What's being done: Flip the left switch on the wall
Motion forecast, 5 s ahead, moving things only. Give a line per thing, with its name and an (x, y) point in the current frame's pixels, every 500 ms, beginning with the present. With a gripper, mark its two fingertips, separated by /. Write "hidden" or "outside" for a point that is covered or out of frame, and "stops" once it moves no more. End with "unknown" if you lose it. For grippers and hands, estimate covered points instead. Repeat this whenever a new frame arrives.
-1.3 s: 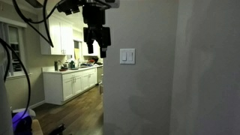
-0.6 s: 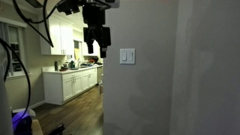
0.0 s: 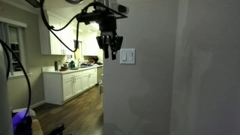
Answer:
gripper: (114, 60)/(107, 58) (122, 59)/(122, 59) (124, 58)/(124, 58) (126, 58)/(126, 58) (125, 59)/(125, 59) (124, 60)/(124, 60) (124, 60)/(124, 60) (125, 60)/(125, 60) (129, 61)/(129, 61) (130, 62)/(128, 61) (131, 62)/(127, 61)

